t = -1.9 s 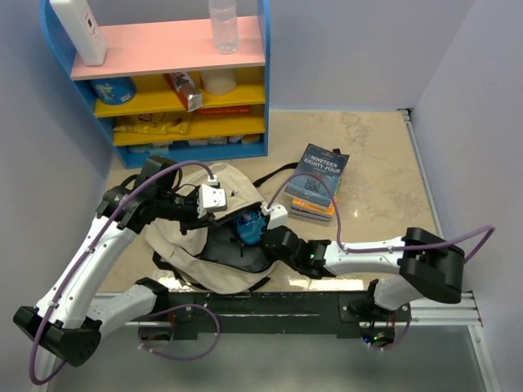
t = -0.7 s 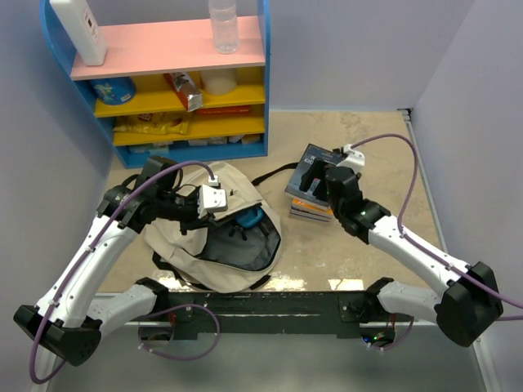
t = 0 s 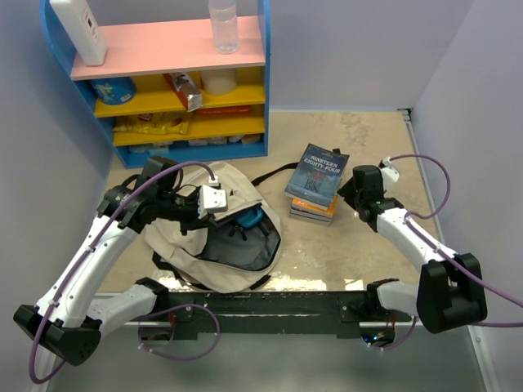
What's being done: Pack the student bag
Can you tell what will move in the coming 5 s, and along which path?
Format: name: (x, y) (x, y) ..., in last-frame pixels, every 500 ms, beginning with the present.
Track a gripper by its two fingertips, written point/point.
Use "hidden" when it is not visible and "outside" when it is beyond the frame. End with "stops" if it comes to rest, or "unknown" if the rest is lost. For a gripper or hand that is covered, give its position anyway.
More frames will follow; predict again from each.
dark Nineteen Eighty-Four book: (317, 176) (317, 176) (311, 174) (298, 176) (293, 177) (293, 177) (292, 177) (292, 178) (300, 179) stops
orange Treehouse book: (316, 185) (316, 185) (312, 184) (301, 184) (296, 185) stops
purple book: (315, 191) (315, 191) (311, 190) (301, 191) (296, 192) stops
bright blue book: (314, 196) (314, 196) (311, 195) (301, 196) (296, 197) stops
robot's right gripper: (343, 189)/(353, 199) (352, 201)/(355, 204) (336, 188)/(336, 188) (327, 190)/(327, 190) (334, 184)/(338, 192) (327, 155)/(334, 166) (312, 161)/(320, 168) (319, 160)/(319, 160) (332, 166)/(332, 166) (321, 172)/(332, 183) (318, 170)/(322, 175)

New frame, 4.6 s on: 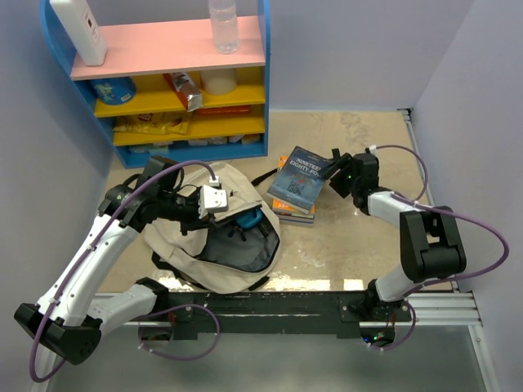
beige backpack: (212, 228) (212, 228) (212, 228) (212, 228) (212, 228) (211, 226) (210, 224) (203, 239) stops
dark Nineteen Eighty-Four book: (300, 179) (301, 180) (310, 186) (292, 222) (274, 259) (254, 240) (236, 223) (214, 238) (209, 241) stops
robot's left gripper: (218, 224)/(218, 225) (218, 224)/(218, 225) (218, 225)/(218, 225) (218, 225)/(218, 225) (218, 221)/(218, 222) (218, 224)/(218, 224) (223, 231)/(223, 231) (227, 238)/(227, 239) stops
robot's right gripper: (320, 172)/(329, 183) (321, 170)/(323, 174) (329, 170)/(331, 173) (311, 208)/(312, 211) (281, 232)/(283, 235) (259, 205)/(261, 207) (248, 192)/(250, 195) (217, 207)/(220, 209) (218, 224)/(221, 226) (203, 231)/(206, 232) (216, 242)/(226, 245)

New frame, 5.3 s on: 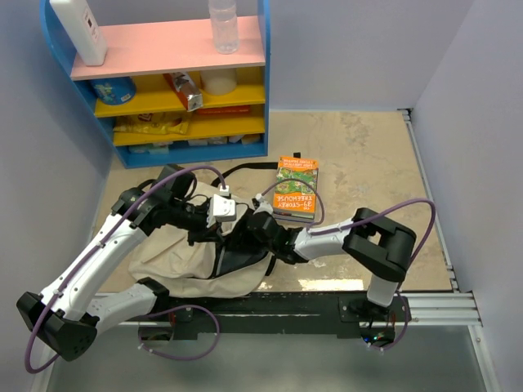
beige backpack: (202, 241) (203, 241) (203, 241) (203, 241) (203, 241) (204, 241) (207, 235) (210, 231) stops
dark Nineteen Eighty-Four book: (209, 243) (210, 243) (210, 243) (210, 243) (211, 243) (212, 242) (216, 236) (219, 232) stops
robot's left gripper: (225, 239)/(225, 239) (225, 238)/(225, 238) (225, 238)/(225, 238) (225, 238)/(225, 238) (225, 237)/(225, 238) (225, 236)/(225, 237) (224, 229)/(224, 230) (212, 225)/(212, 226) (214, 218)/(214, 219) (217, 223)/(217, 223) (218, 224)/(218, 224)
robot's right gripper: (221, 241)/(235, 244) (235, 222)/(236, 222) (223, 221)/(223, 221) (219, 225)/(219, 225) (219, 226)/(219, 226) (222, 229)/(222, 229) (222, 216)/(222, 216) (237, 210)/(246, 212) (288, 174)/(305, 181) (307, 182)/(327, 189) (313, 184)/(320, 188)

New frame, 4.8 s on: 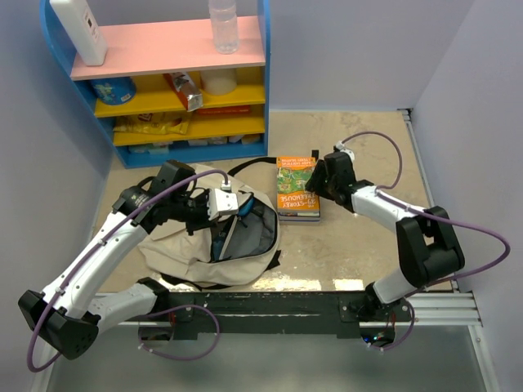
orange Treehouse book: (298, 185) (298, 185) (298, 185) (298, 185) (299, 185) (305, 184) (310, 183) (310, 183) (310, 183) (308, 184) (295, 205)
robot's right gripper: (308, 186)/(320, 190) (320, 182)/(326, 186) (308, 165)/(309, 166) (273, 177)/(274, 177) (271, 180)/(271, 180) (281, 180)/(281, 180) (266, 166)/(281, 168) (319, 154)/(336, 163) (314, 179)/(328, 188) (317, 182)/(319, 184) (309, 194)/(311, 197)

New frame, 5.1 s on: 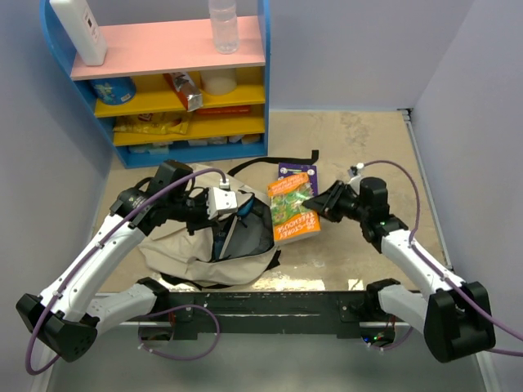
orange Treehouse book: (293, 208) (266, 229) (242, 222) (221, 220) (207, 225) (204, 230) stops
robot's right gripper: (304, 204)/(306, 206) (276, 222)/(278, 224) (250, 202)/(252, 204) (225, 213)/(228, 215) (206, 227)/(210, 228) (218, 234)/(229, 234) (287, 176)/(304, 181) (308, 193)/(324, 199) (314, 189)/(322, 191) (271, 175)/(276, 176) (274, 182)/(276, 182)

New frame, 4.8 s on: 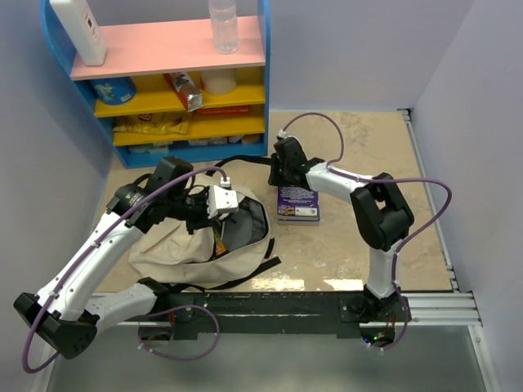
purple book: (298, 192) (302, 192) (303, 192) (303, 192) (303, 192) (302, 189) (306, 186) (286, 188) (261, 222) (251, 240) (244, 236)
robot's right gripper: (270, 181)/(273, 181) (276, 183)/(280, 183) (286, 164)/(300, 167) (322, 189)/(336, 197) (316, 190)/(328, 199) (314, 192)/(317, 195) (327, 187)/(329, 188) (301, 183)/(303, 185) (277, 221)/(278, 223) (268, 237)/(269, 238) (253, 221)/(254, 222)

